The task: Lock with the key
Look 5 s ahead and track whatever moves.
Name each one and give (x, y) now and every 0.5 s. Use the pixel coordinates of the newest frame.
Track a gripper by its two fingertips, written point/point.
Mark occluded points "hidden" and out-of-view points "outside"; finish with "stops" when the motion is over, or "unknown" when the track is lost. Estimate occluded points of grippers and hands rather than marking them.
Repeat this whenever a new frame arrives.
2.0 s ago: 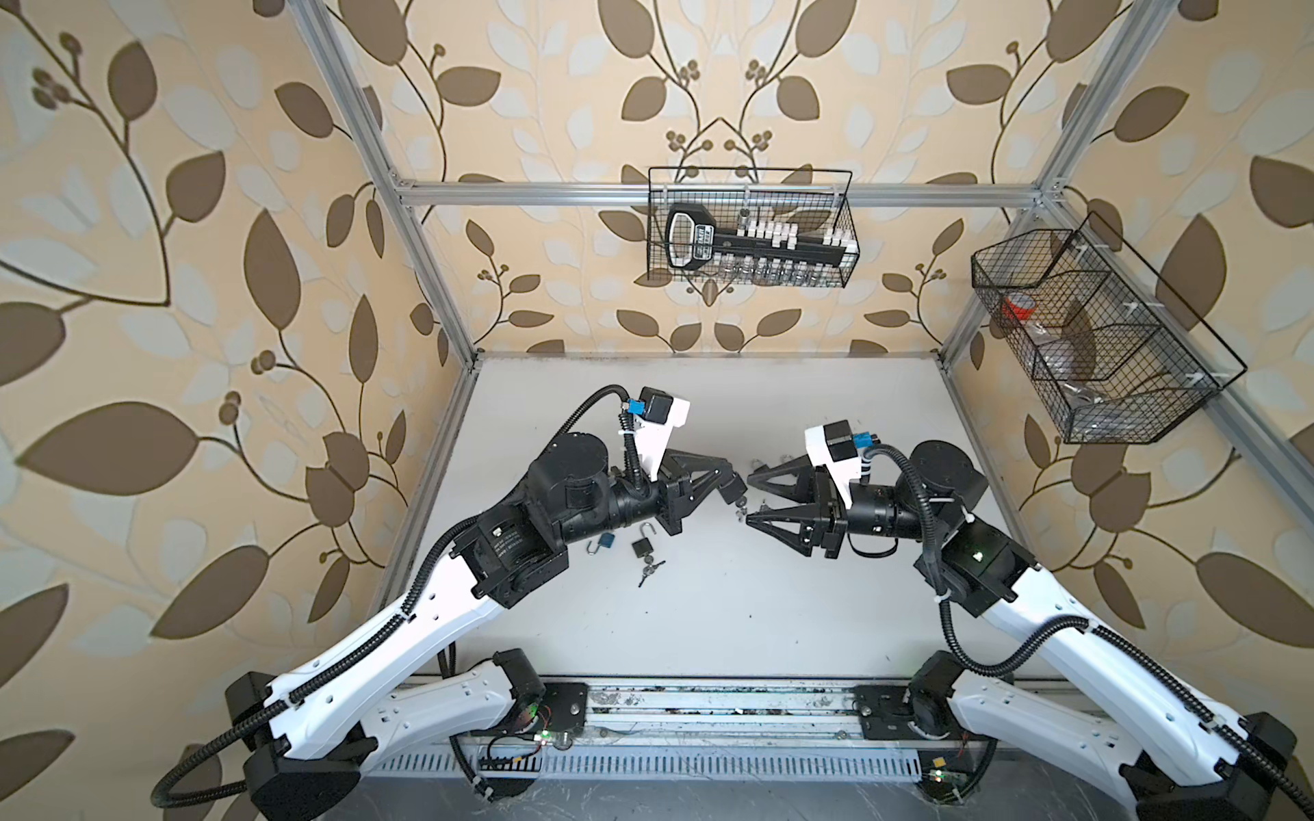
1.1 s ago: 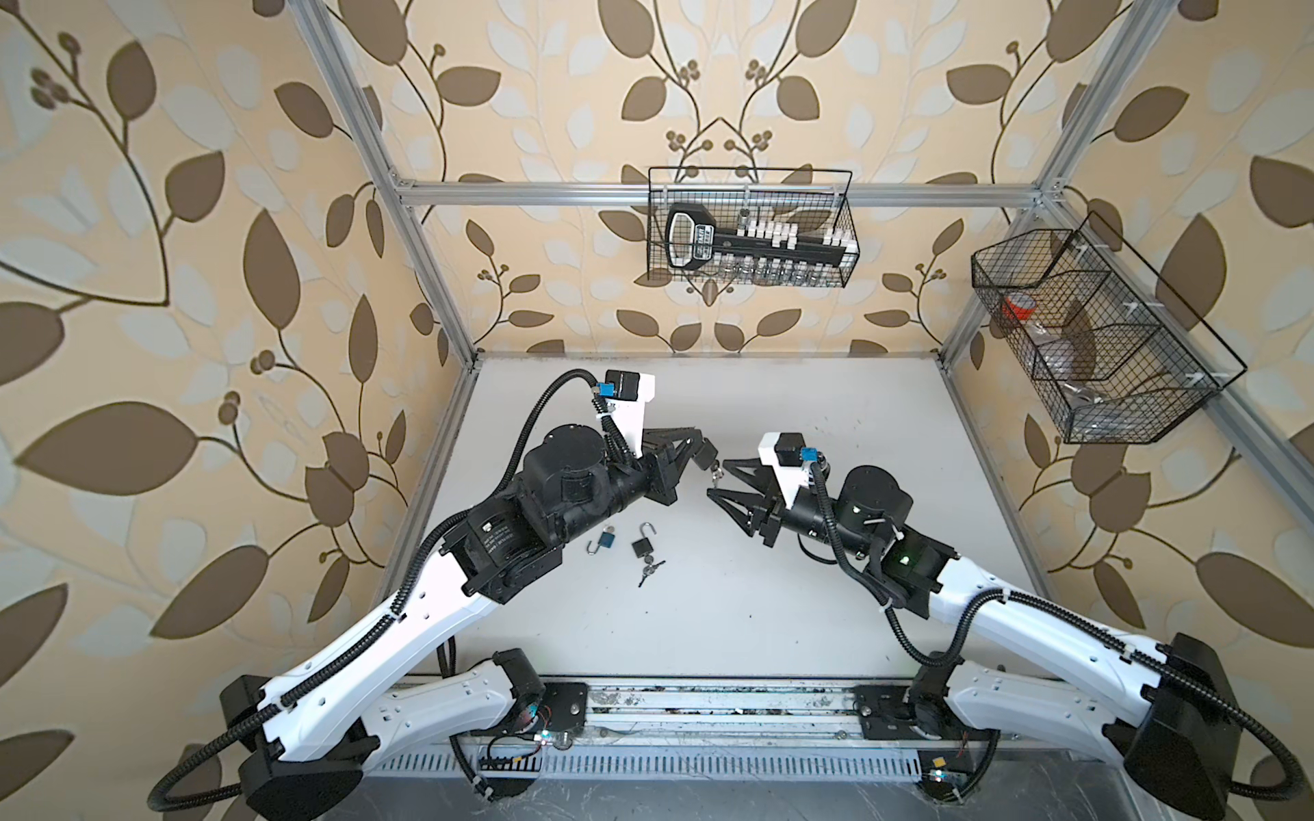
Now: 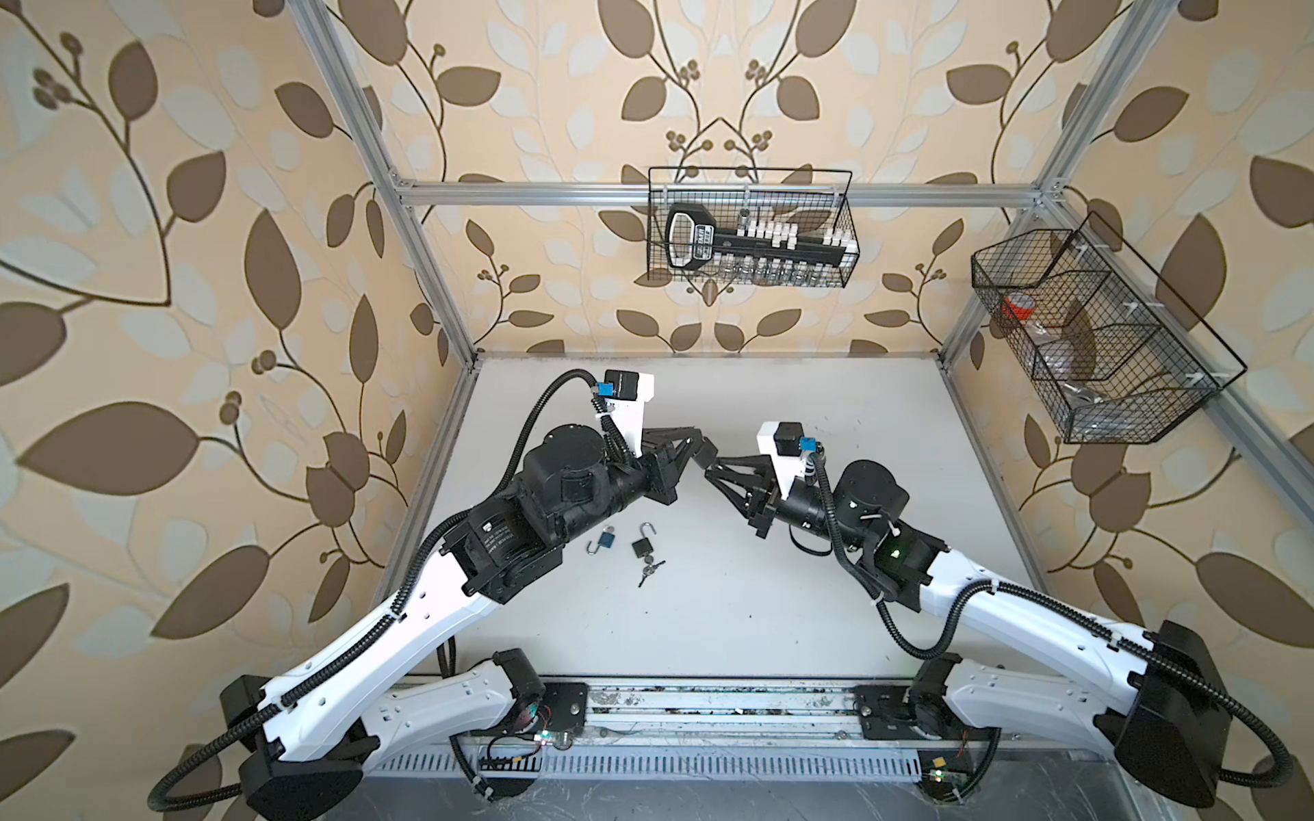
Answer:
black padlock: (704, 452) (705, 452) (704, 452) (690, 457) (662, 483) (660, 491) (663, 491) stops
keys on a ring: (714, 474) (716, 478) (722, 490) (735, 505) hidden hidden hidden (737, 525) stops
robot's left gripper: (698, 435)/(700, 436) (698, 435)/(700, 436) (700, 430)/(702, 430) (682, 438)/(685, 438) (657, 469)/(660, 469) stops
robot's right gripper: (707, 472)/(712, 463) (709, 472)/(713, 465) (722, 492)/(726, 486) (738, 505)/(743, 500) (741, 532)/(746, 529) (731, 546)/(737, 543) (727, 531)/(733, 528) (730, 523)/(735, 520) (732, 517)/(737, 514) (727, 513)/(740, 509) (733, 494)/(751, 488)

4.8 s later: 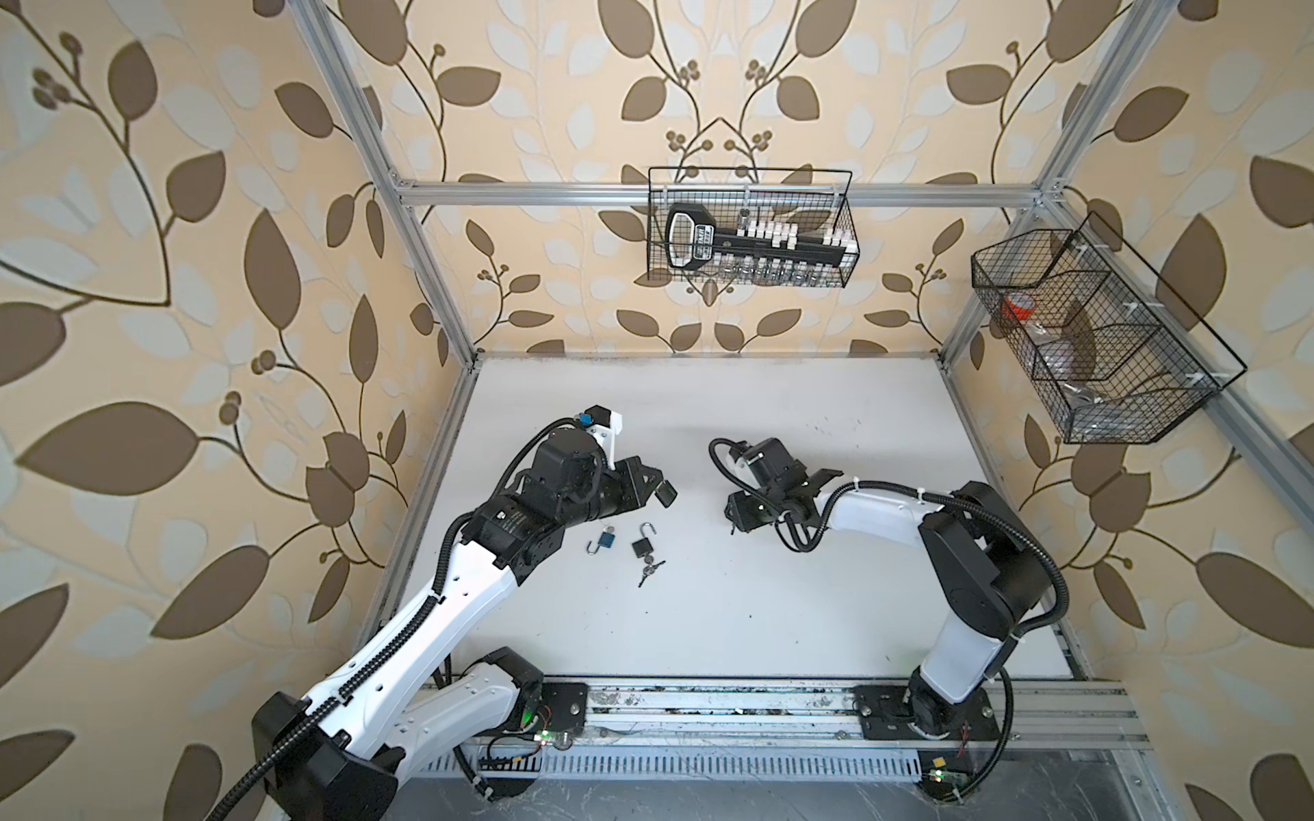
black padlock: (663, 491) (682, 484) (721, 488) (727, 486) (729, 486) (730, 488) (738, 498) (746, 503) (752, 495) (739, 482) hidden
robot's left gripper: (658, 476)/(661, 475) (676, 468)/(678, 468) (717, 472)/(719, 472) (724, 470)/(726, 470) (724, 470)/(726, 471) (724, 470)/(726, 470) (713, 472)/(734, 473) (641, 475)/(688, 463) (624, 486)/(675, 482) (606, 490)/(648, 473) (608, 483)/(633, 456)
robot's right gripper: (727, 513)/(743, 508) (751, 472)/(771, 460) (725, 500)/(749, 477) (721, 501)/(740, 482) (717, 501)/(734, 484) (720, 497)/(732, 485) (729, 504)/(741, 493) (743, 518)/(757, 511) (745, 501)/(758, 496) (735, 487)/(747, 481) (734, 483)/(745, 476)

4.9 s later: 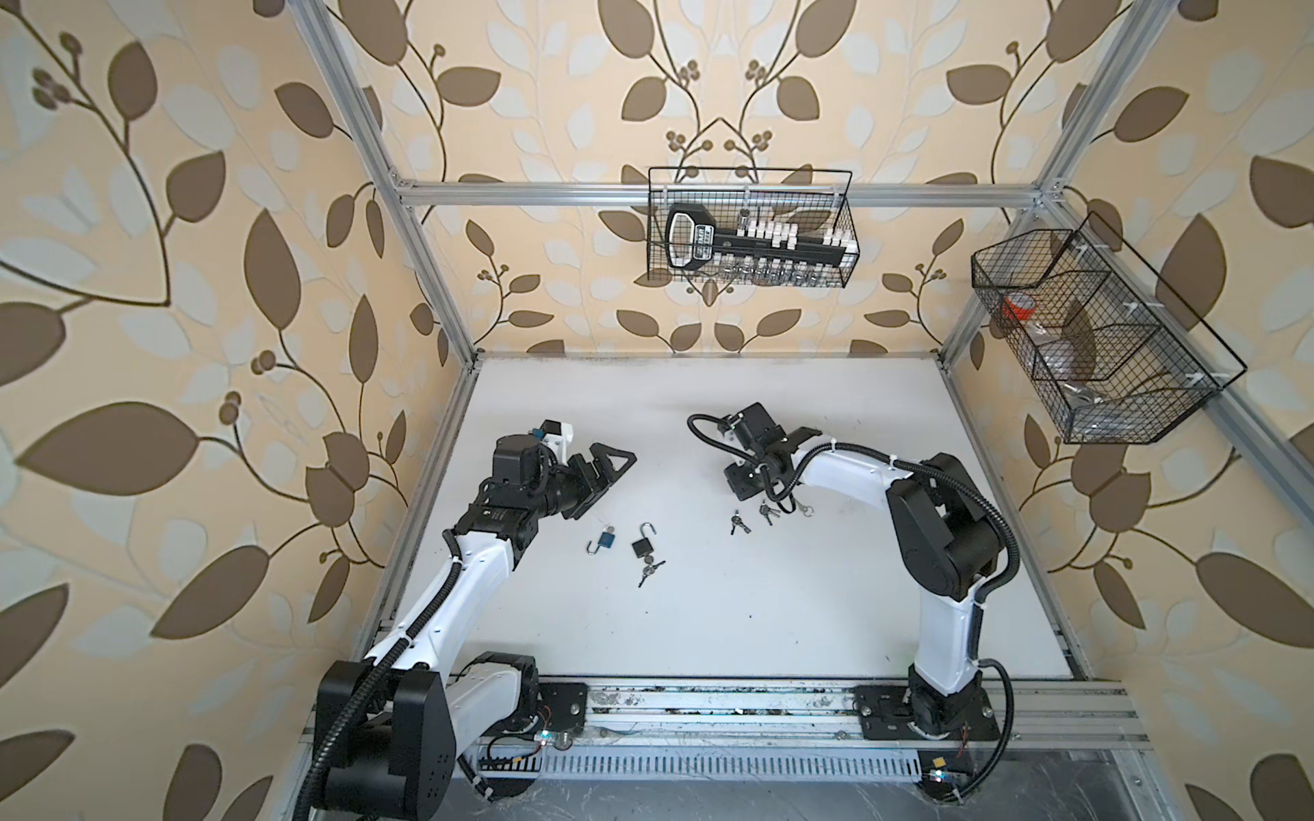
black padlock: (643, 544) (643, 544) (643, 544) (643, 544) (643, 544) hidden hidden hidden hidden (665, 511) (708, 483)
keys on a ring: (649, 569) (649, 569) (649, 569) (649, 569) (649, 569) (649, 569) (649, 569) (649, 569) (649, 569) (667, 544) hidden
robot's left gripper: (608, 485)/(634, 458) (609, 483)/(634, 456) (609, 484)/(634, 457) (607, 492)/(633, 465) (561, 490)/(603, 464) (503, 514)/(543, 474) (503, 514)/(538, 472) (504, 514)/(538, 472) (498, 520)/(533, 477) (532, 501)/(556, 461) (628, 469)/(654, 454)
robot's right gripper: (735, 484)/(746, 478) (733, 486)/(745, 480) (732, 487)/(744, 480) (727, 487)/(744, 477) (711, 471)/(731, 461) (643, 549)/(665, 537) (630, 552)/(654, 540) (633, 555)/(654, 544) (637, 554)/(650, 547) (653, 533)/(666, 525) (712, 493)/(723, 484)

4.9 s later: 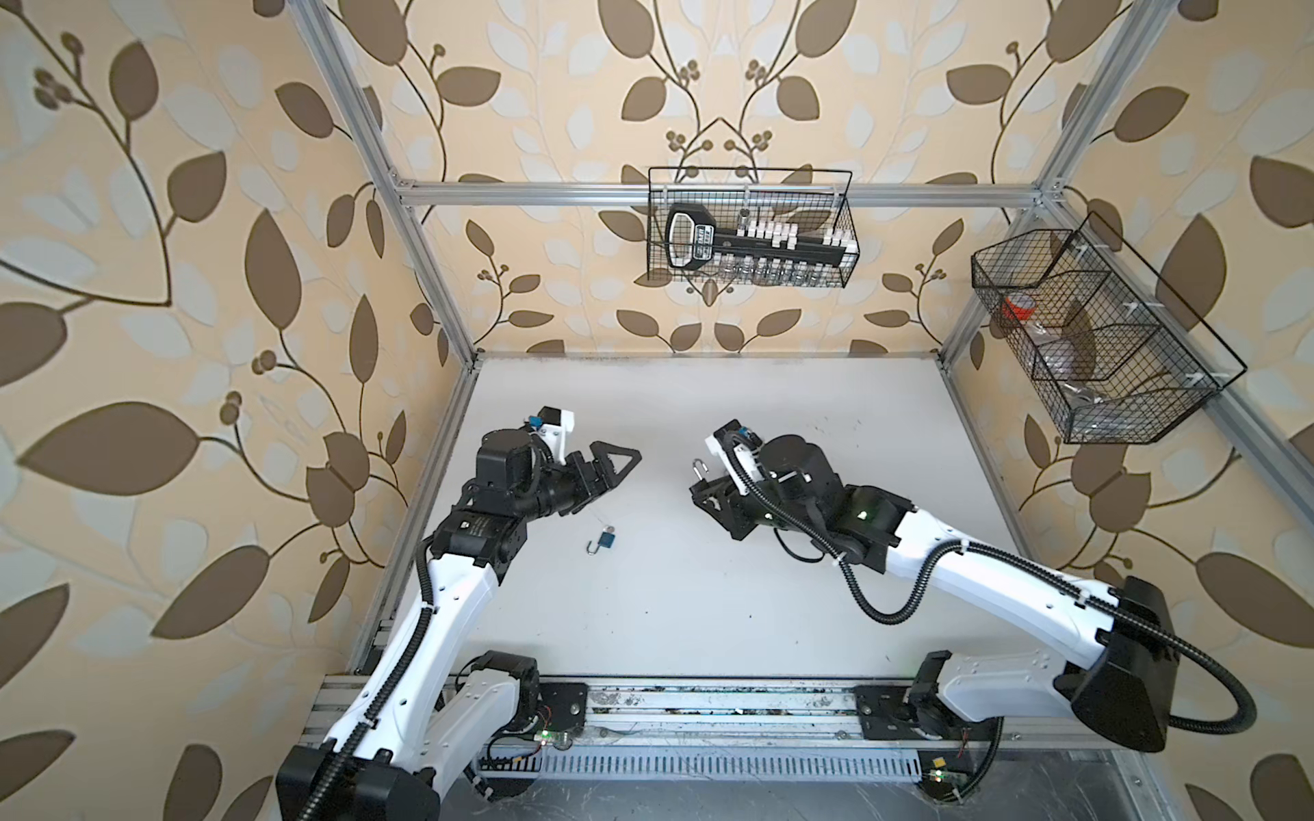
black padlock: (702, 484) (733, 476) (735, 491) (735, 487) (735, 485) (735, 484) (734, 484) (728, 478) (727, 470) stops
robot's left gripper: (610, 476)/(638, 456) (681, 445)/(699, 446) (727, 457)/(739, 468) (731, 467)/(738, 476) (726, 466)/(731, 471) (724, 465)/(728, 469) (725, 467)/(726, 469) (720, 458)/(721, 459) (717, 448)/(718, 449) stops
robot's right gripper: (696, 498)/(707, 489) (735, 495)/(741, 484) (726, 518)/(725, 506) (733, 507)/(733, 493) (734, 504)/(735, 491) (735, 504)/(736, 491) (736, 502)/(737, 489) (754, 501)/(761, 470) (738, 490)/(746, 463) (729, 479)/(736, 461) (726, 475)/(731, 461)

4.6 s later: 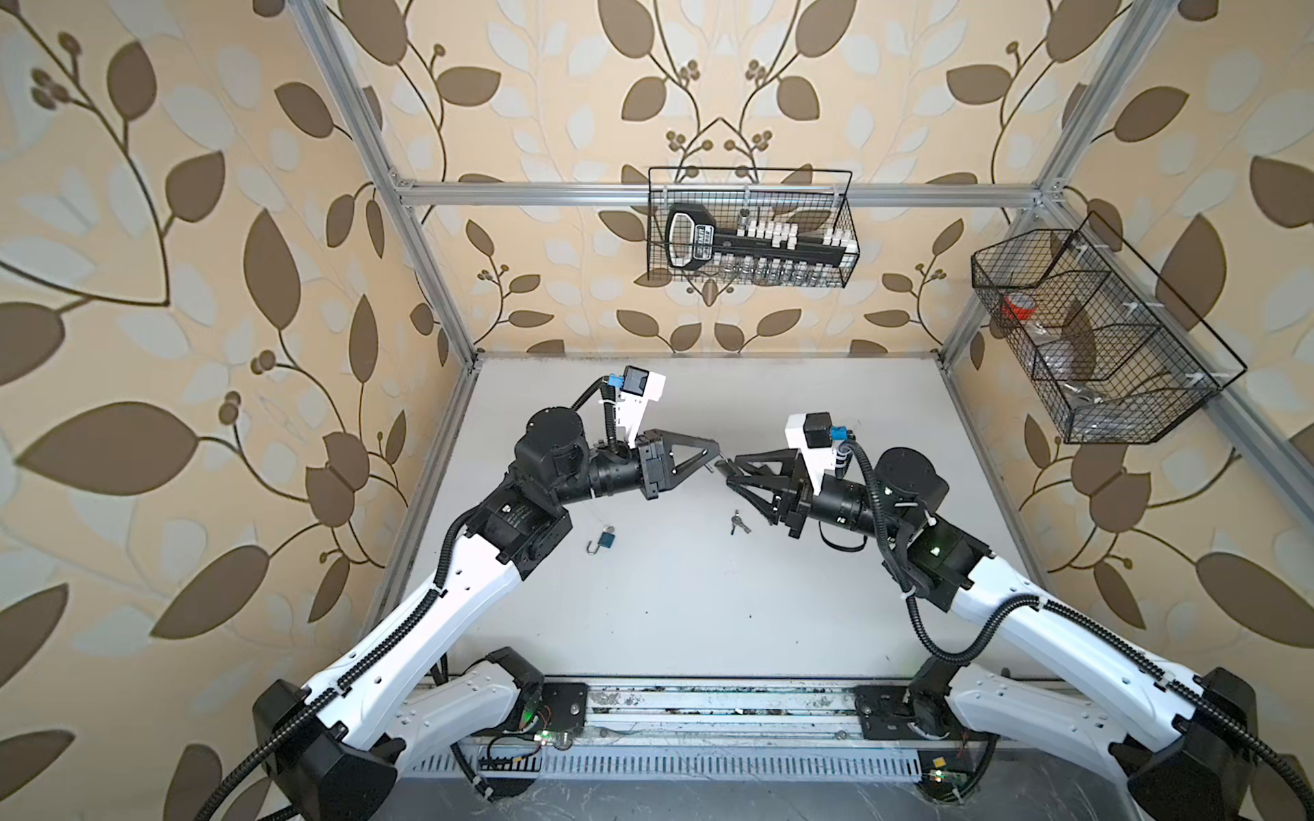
black padlock: (727, 466) (726, 467) (725, 468) (721, 471) (719, 469) (721, 464) (726, 463) (740, 459) (731, 457) (707, 456) (684, 456)
keys on a ring: (739, 488) (740, 489) (741, 490) (740, 499) (740, 500) (741, 495) (742, 494) (754, 488) (746, 485) (723, 484) (700, 482)
robot's left gripper: (717, 448)/(718, 448) (717, 446)/(718, 446) (714, 444)/(715, 445) (710, 445)/(711, 446) (708, 442)/(709, 444) (713, 441)/(713, 442) (723, 446)/(724, 448) (739, 442)/(740, 444) (742, 451)/(744, 452) (713, 448)/(715, 448) (678, 438)/(681, 438)
robot's right gripper: (728, 479)/(735, 462) (726, 474)/(730, 462) (727, 473)/(728, 469) (726, 479)/(725, 475) (726, 477)/(724, 473) (727, 472)/(725, 469) (726, 474)/(725, 471) (744, 464)/(742, 461) (749, 471)/(747, 466) (760, 476)/(771, 457) (710, 501)/(724, 479)

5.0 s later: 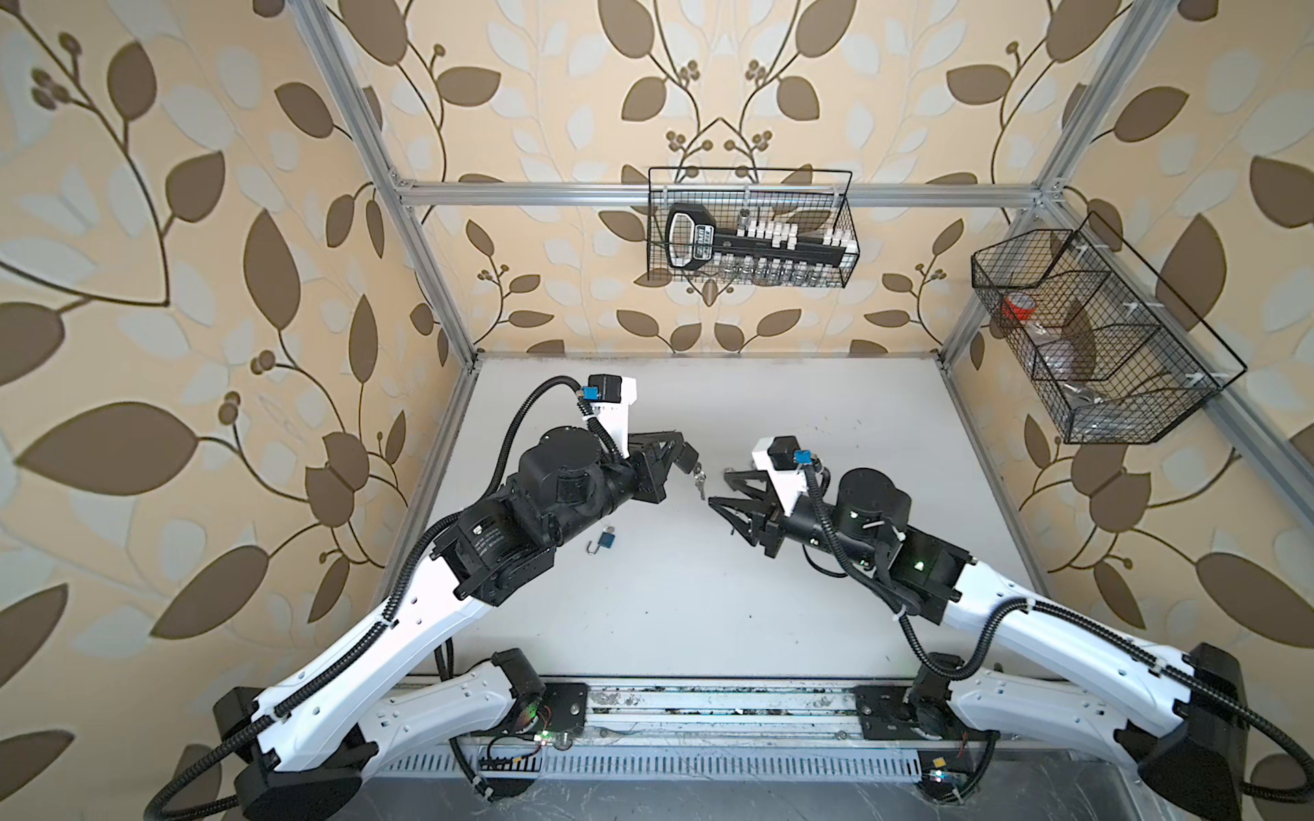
black padlock: (684, 456) (683, 455) (682, 454) (682, 454) (676, 452) (669, 466) (686, 503) (630, 505) (620, 514) (610, 521) (603, 520)
keys on a ring: (700, 482) (697, 480) (694, 479) (694, 478) (705, 492) (725, 499) (756, 509) (729, 542) (707, 537) (692, 535) (702, 544)
robot's left gripper: (678, 438)/(681, 438) (674, 438)/(677, 438) (674, 438)/(677, 438) (675, 437)/(677, 437) (669, 436)/(671, 436) (666, 449)/(668, 449) (684, 481)/(687, 482) (626, 492)/(629, 491) (609, 495)/(611, 494) (604, 507)/(606, 506) (597, 507)/(599, 506)
robot's right gripper: (710, 501)/(724, 479) (688, 486)/(704, 464) (685, 476)/(693, 465) (687, 474)/(691, 469) (703, 491)/(705, 488) (725, 497)/(727, 496) (758, 508)/(761, 507) (731, 544)/(733, 543) (702, 548)/(704, 547) (699, 541)/(703, 537) (695, 531)/(718, 519)

